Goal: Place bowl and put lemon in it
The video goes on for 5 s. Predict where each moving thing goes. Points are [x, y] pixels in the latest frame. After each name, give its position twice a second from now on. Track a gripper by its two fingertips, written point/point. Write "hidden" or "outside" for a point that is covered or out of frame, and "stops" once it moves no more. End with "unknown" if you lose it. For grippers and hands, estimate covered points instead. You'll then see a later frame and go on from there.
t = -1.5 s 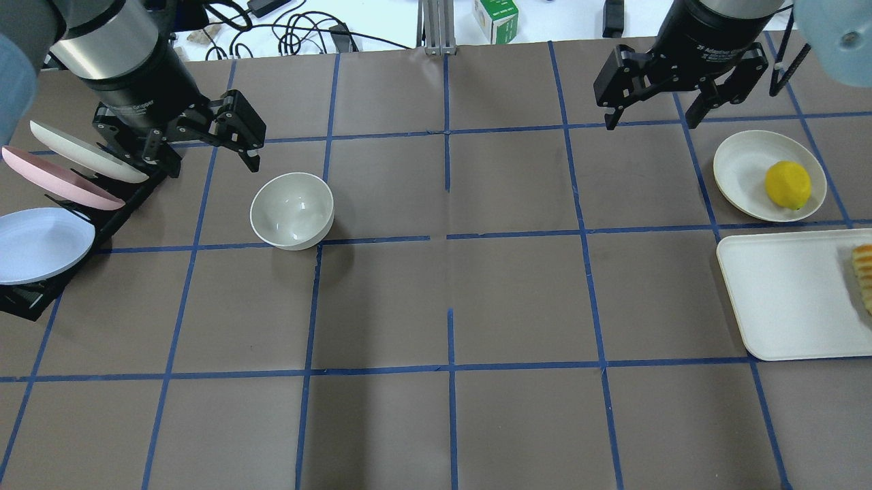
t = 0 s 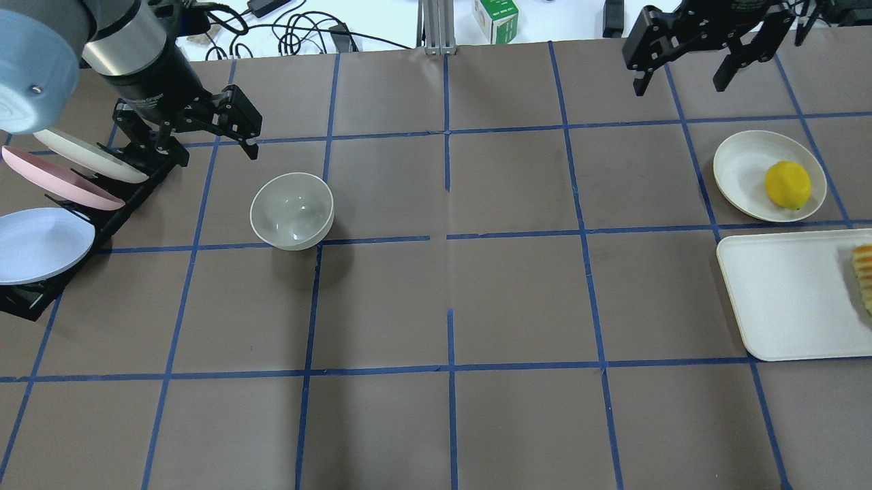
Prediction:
white bowl: [292, 211] [292, 211] [292, 211] [292, 211] [292, 211] [316, 208] [353, 202] [391, 197] [434, 202] [444, 210] [443, 213]
yellow lemon: [788, 185] [788, 185] [788, 185] [788, 185] [788, 185] [761, 171] [720, 148] [679, 125] [608, 123] [572, 132] [526, 149]
robot's left gripper: [190, 162]/[253, 155] [193, 169]/[245, 162] [212, 204]/[256, 199] [224, 207]/[266, 201] [240, 211]/[269, 208] [257, 211]/[264, 211] [265, 203]/[265, 203] [322, 198]/[322, 198] [402, 215]/[402, 215] [406, 221]/[406, 221] [394, 204]/[418, 195]
robot's right gripper: [642, 91]/[716, 87] [742, 94]/[808, 84] [784, 131]/[839, 124] [780, 173]/[828, 163] [760, 187]/[803, 178] [766, 186]/[794, 179] [754, 147]/[785, 142] [678, 117]/[716, 115] [579, 122]/[618, 124] [548, 131]/[587, 134] [505, 148]/[542, 149]

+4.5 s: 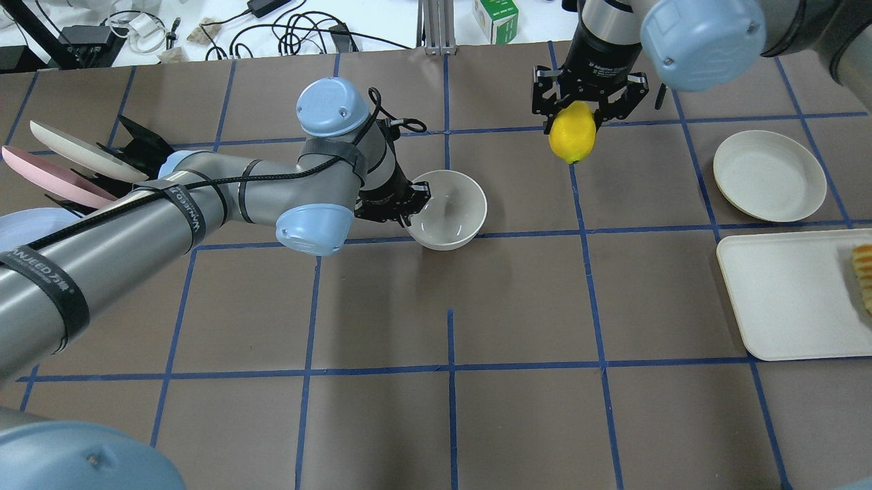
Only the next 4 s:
yellow lemon: [572, 132] [526, 149] [487, 176] [448, 203] [446, 208] [445, 214] stops
robot's left gripper: [406, 221]/[406, 221] [394, 204]/[418, 195] [311, 181]/[367, 172] [228, 181]/[293, 183] [204, 182]/[274, 184] [190, 163]/[260, 163] [186, 145]/[257, 144] stops
robot's right gripper: [548, 131]/[587, 134] [505, 148]/[542, 149] [450, 175]/[484, 176] [432, 201]/[464, 201] [429, 215]/[461, 214] [430, 197]/[481, 195] [514, 159]/[580, 154] [573, 144]/[647, 138] [578, 166]/[652, 159]

